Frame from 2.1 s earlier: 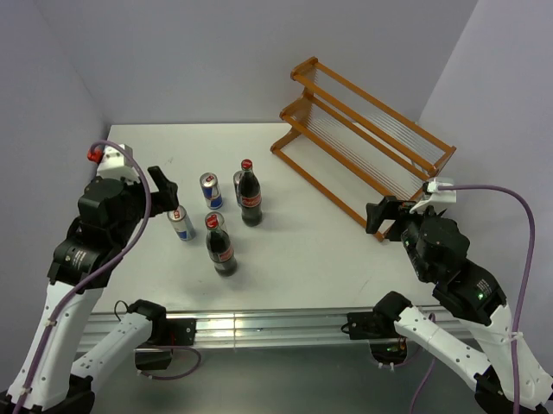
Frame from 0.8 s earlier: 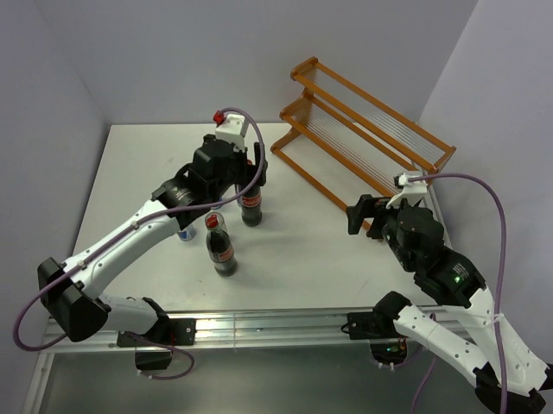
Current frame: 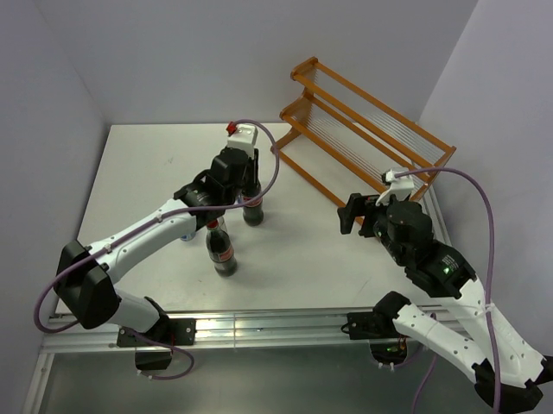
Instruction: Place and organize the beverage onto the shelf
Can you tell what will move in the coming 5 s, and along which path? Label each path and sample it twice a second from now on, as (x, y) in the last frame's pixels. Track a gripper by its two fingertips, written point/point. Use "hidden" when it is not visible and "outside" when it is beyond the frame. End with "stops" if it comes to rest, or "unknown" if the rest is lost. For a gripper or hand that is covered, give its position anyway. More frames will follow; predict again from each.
Coca-Cola glass bottle: (251, 195) (265, 209) (281, 207) (289, 219) (289, 225) (293, 222) (305, 207) (317, 129) (323, 69) (350, 47) (355, 54)
robot's left gripper: (248, 165)/(257, 167) (265, 176)/(274, 179) (280, 169)/(289, 173) (292, 180)/(300, 184) (292, 185)/(300, 190) (278, 156)/(305, 170) (199, 109)/(237, 104) (140, 162)/(176, 153) (141, 177)/(176, 170) (144, 175)/(179, 168) (145, 175)/(181, 169)
robot's right gripper: (339, 208)/(371, 205) (321, 208)/(351, 201) (290, 230)/(309, 212) (279, 234)/(297, 212) (273, 230)/(287, 213) (276, 230)/(291, 214) (289, 212)/(308, 199) (302, 128)/(326, 121) (307, 60)/(332, 56) (344, 42)/(369, 40) (344, 49)/(367, 46)

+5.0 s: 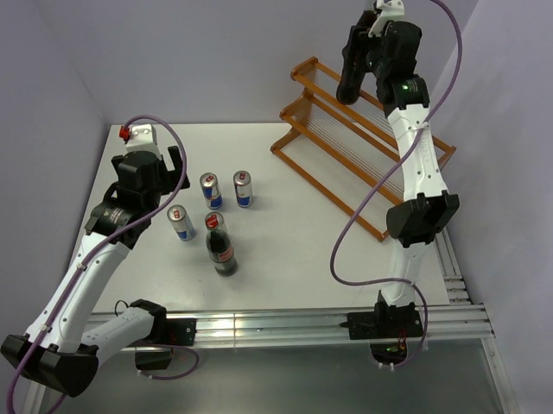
Coca-Cola glass bottle: (356, 54) (344, 47) (328, 39) (322, 37) stops
robot's left gripper: (145, 175)/(181, 169) (148, 175)/(183, 169) (152, 176)/(187, 171) (153, 176)/(188, 172) (153, 176)/(188, 172) (153, 176)/(188, 172) (147, 174)/(182, 167) (171, 190)/(207, 188) (190, 214)/(225, 214) (199, 223)/(226, 224) (211, 223)/(222, 224)
robot's right gripper: (345, 49)/(368, 46) (329, 44)/(352, 39) (310, 35)/(332, 29) (306, 32)/(328, 26) (304, 35)/(330, 29) (303, 51)/(332, 45) (314, 65)/(344, 58) (328, 117)/(359, 114) (321, 154)/(348, 152) (314, 168)/(339, 165) (297, 184)/(320, 177)

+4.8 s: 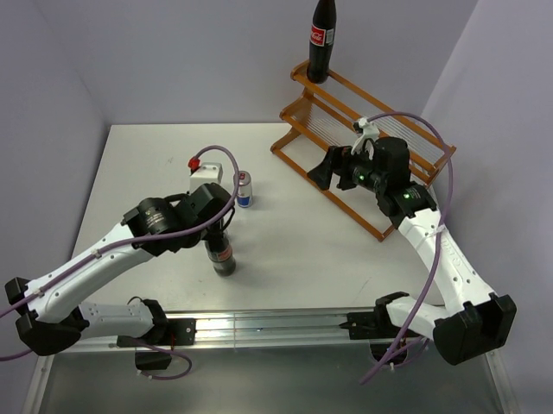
Coca-Cola glass bottle: (219, 247) (221, 248) (241, 243) (253, 239) (255, 236) (267, 238) (289, 213) (327, 149) (362, 97) (389, 67) (372, 61)
robot's left gripper: (210, 224)/(220, 224) (215, 222)/(225, 223) (235, 217)/(245, 220) (244, 209)/(253, 213) (247, 208)/(256, 212) (229, 168)/(265, 178) (173, 160)/(210, 154) (166, 162)/(202, 156) (163, 161)/(199, 155) stops
robot's right gripper: (308, 174)/(332, 169) (276, 215)/(293, 198) (261, 243)/(270, 217) (250, 253)/(255, 226) (246, 250)/(251, 228) (257, 252)/(266, 232) (277, 217)/(295, 205) (314, 150)/(337, 145) (349, 85)/(375, 83) (377, 64)/(403, 65) (366, 58)/(389, 59)

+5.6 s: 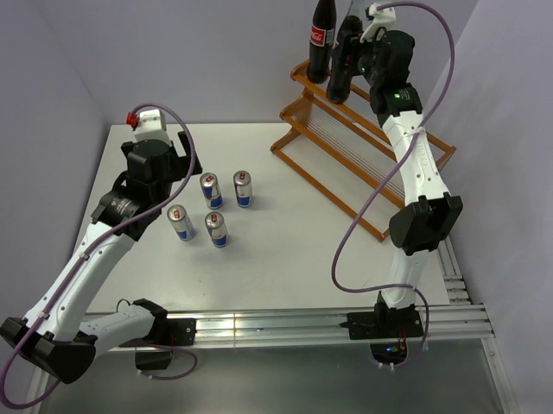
robot's left gripper: (157, 159)/(193, 152) (157, 158)/(192, 151) (157, 158)/(192, 151) (159, 158)/(193, 152) (159, 158)/(194, 152) (160, 158)/(195, 152) (162, 159)/(196, 153) (171, 162)/(204, 156) (190, 176)/(221, 170) (199, 188)/(223, 184) (202, 187)/(218, 184)
robot's right gripper: (333, 51)/(355, 47) (328, 49)/(350, 44) (333, 44)/(356, 40) (334, 44)/(356, 40) (334, 44)/(356, 40) (330, 49)/(359, 43) (334, 59)/(365, 53) (355, 96)/(388, 93) (339, 166)/(364, 166) (328, 178)/(350, 176) (318, 184)/(340, 179)

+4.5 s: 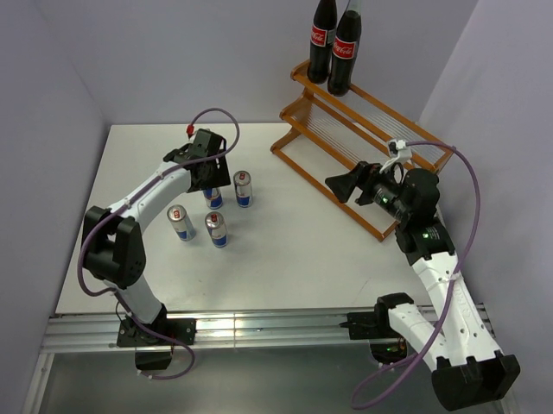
blue and silver Red Bull can: (211, 191) (211, 191) (208, 186) (214, 168) (252, 192) (267, 211) (271, 216) (276, 211) (305, 171) (349, 124) (376, 85)
robot's left gripper: (199, 189)/(223, 184) (202, 187)/(218, 184) (197, 182)/(213, 179) (197, 162)/(215, 161) (237, 184)/(252, 189) (256, 199)/(268, 209) (258, 200)/(271, 212) (239, 168)/(269, 180) (174, 163)/(209, 160) (165, 185)/(200, 183) (165, 183)/(200, 182)
robot's right gripper: (327, 179)/(349, 176) (317, 185)/(339, 180) (292, 201)/(313, 191) (267, 211)/(283, 189) (264, 216)/(278, 189) (265, 226)/(273, 203) (265, 227)/(271, 209) (267, 221)/(276, 204) (294, 176)/(312, 168) (337, 125)/(357, 122) (366, 85)/(387, 84)

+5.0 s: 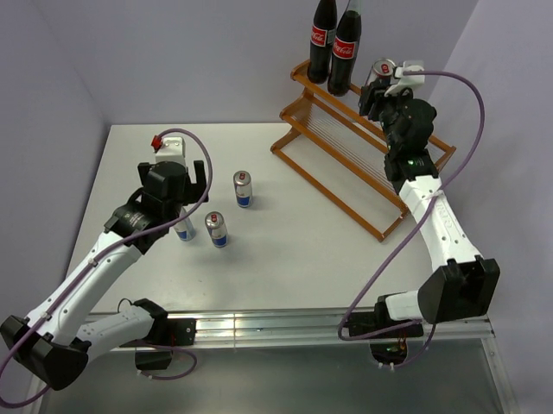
blue and silver Red Bull can: (243, 189) (243, 189) (243, 189) (243, 189) (243, 189) (243, 189) (243, 189) (243, 189) (243, 189) (244, 190) (267, 191)
robot's left gripper: (165, 183)/(200, 182) (161, 182)/(197, 180) (162, 181)/(197, 180) (163, 181)/(198, 180) (163, 181)/(198, 180) (166, 180)/(201, 177) (196, 177)/(228, 174) (223, 179)/(253, 178) (233, 181)/(257, 180) (236, 182)/(252, 182) (256, 179)/(271, 180)
robot's right gripper: (365, 87)/(386, 85) (364, 81)/(383, 79) (359, 85)/(377, 82) (356, 86)/(377, 83) (361, 80)/(393, 77) (364, 107)/(398, 112) (346, 159)/(379, 163) (334, 179)/(365, 181) (329, 182)/(358, 183) (322, 188)/(350, 187) (300, 201)/(322, 193)

